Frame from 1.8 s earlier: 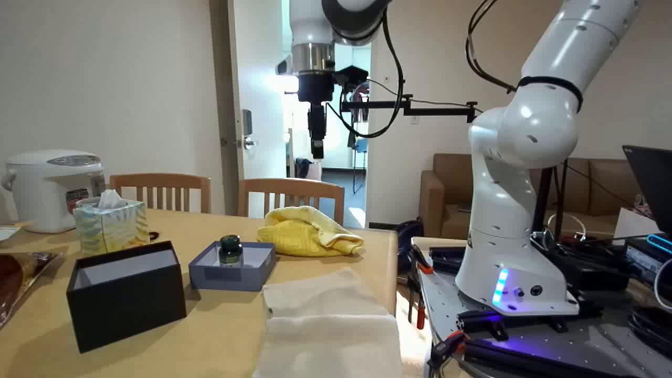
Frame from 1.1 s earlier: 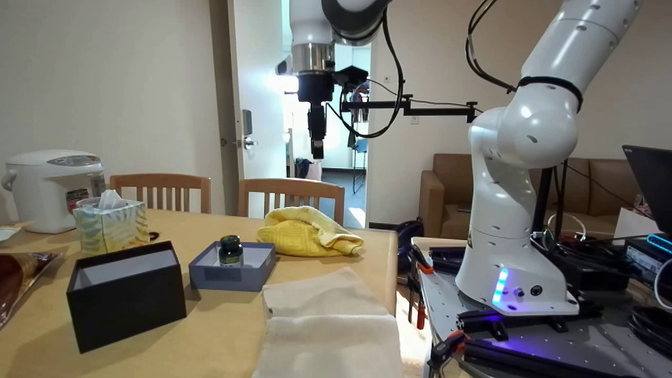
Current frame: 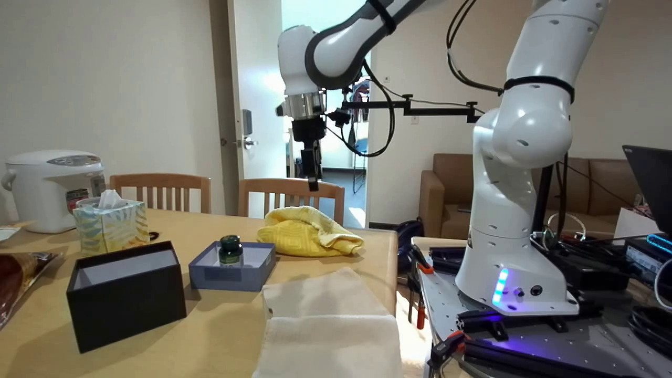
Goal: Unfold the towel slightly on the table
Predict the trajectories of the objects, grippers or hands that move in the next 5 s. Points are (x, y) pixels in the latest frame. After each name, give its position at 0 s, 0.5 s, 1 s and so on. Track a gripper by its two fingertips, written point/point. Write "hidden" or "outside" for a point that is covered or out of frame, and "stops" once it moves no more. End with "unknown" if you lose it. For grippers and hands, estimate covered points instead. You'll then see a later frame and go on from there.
yellow towel: (307, 234) (307, 234) (307, 234) (307, 234) (305, 233) (297, 227) (293, 213) (295, 199) (281, 172) (259, 138) (236, 104)
gripper: (319, 180)/(314, 191) (337, 206)/(330, 220) (346, 227)/(338, 244) (342, 233)/(335, 246) (338, 234)/(336, 237) (316, 210)/(315, 211) (305, 177)/(305, 178) (306, 156)/(305, 157) (295, 117)/(294, 118) (270, 76)/(269, 76) (241, 36)/(240, 36)

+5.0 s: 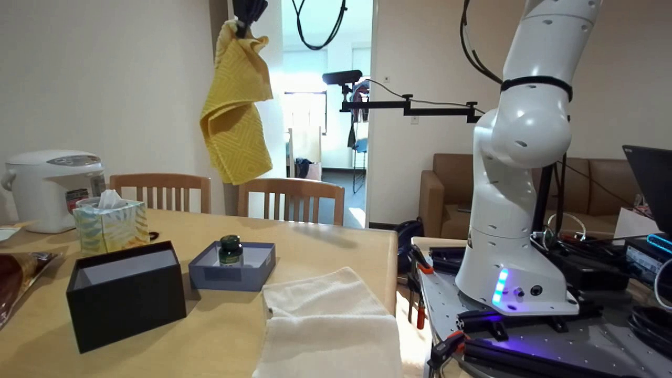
yellow towel: (236, 104) (231, 135) (226, 167) (223, 196) (265, 197) (285, 209) (293, 234) (295, 240) stops
gripper: (241, 36)/(240, 36) (212, 73)/(211, 74) (219, 126)/(218, 127) (240, 144)/(239, 145) (282, 144)/(282, 144) (308, 176)/(308, 177) (326, 203)/(325, 206) (325, 198)/(322, 207) (322, 187)/(314, 202) (319, 194)/(306, 211) (306, 208)/(286, 223)

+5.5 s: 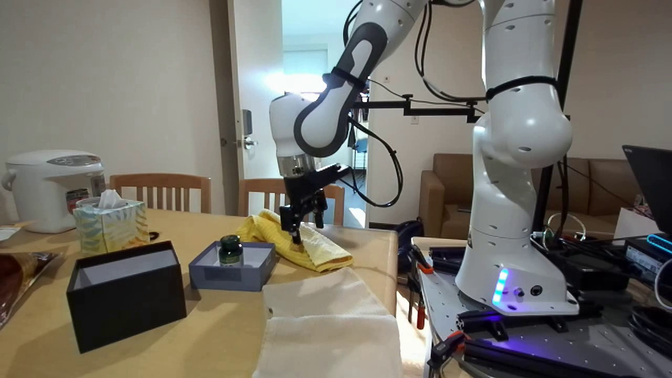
gripper: (319, 228)/(298, 243) (306, 218)/(284, 231) (323, 223)/(300, 239) (323, 223)/(296, 239) (326, 227)/(299, 245) (326, 233)/(299, 252) (324, 244)/(306, 258) (324, 244)/(306, 258) (329, 237)/(303, 258) (339, 221)/(316, 242) (336, 226)/(324, 236)

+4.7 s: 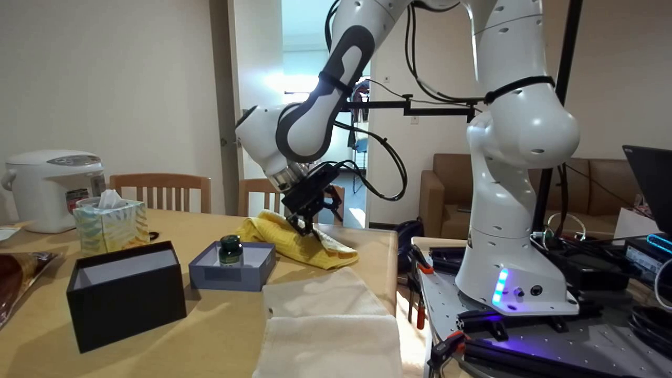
yellow towel: (298, 240) (298, 240) (298, 240) (298, 239) (298, 238) (301, 235) (305, 236) (311, 237) (318, 234) stops
gripper: (339, 220)/(320, 238) (334, 228)/(326, 236) (325, 237)/(324, 238) (315, 231)/(314, 231) (318, 216)/(317, 217) (328, 208)/(327, 208) (344, 213)/(344, 213) (352, 209)/(351, 209) (362, 208)/(361, 208) (371, 207)/(369, 210) (369, 196)/(357, 208)

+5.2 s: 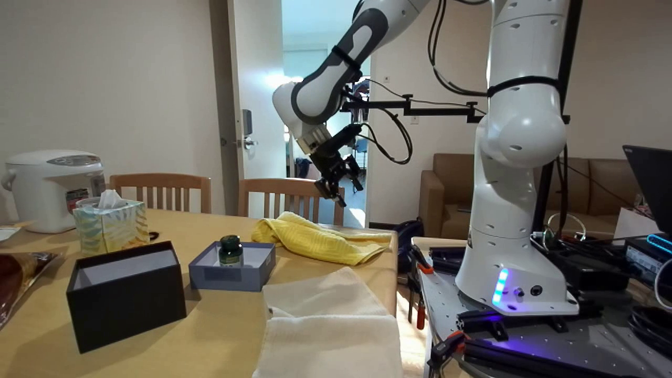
gripper: (359, 190)/(344, 205) (326, 171)/(309, 190) (298, 165)/(282, 183) (307, 171)/(291, 188) (311, 183)/(295, 199) (296, 188)/(281, 203) (298, 205)/(284, 219) (303, 200)/(288, 214) (303, 209)/(289, 223) stops

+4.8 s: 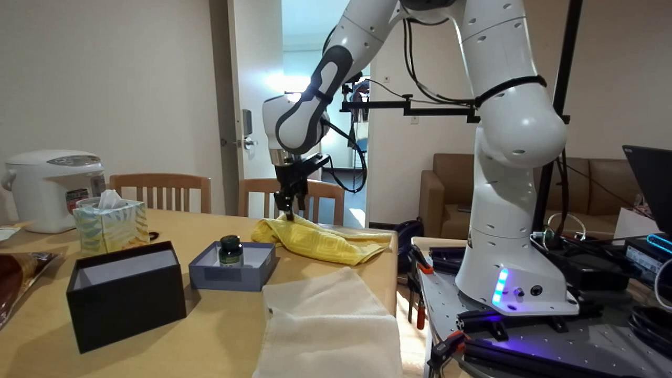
gripper: (302, 210)/(291, 219) (299, 217)/(295, 220) (286, 221)/(286, 222) (285, 216)/(285, 216) (290, 201)/(289, 201) (291, 201)/(291, 201) (298, 209)/(294, 211) (304, 213)/(290, 221) (300, 196)/(280, 206) (288, 189)/(268, 197) (276, 202)/(258, 207)

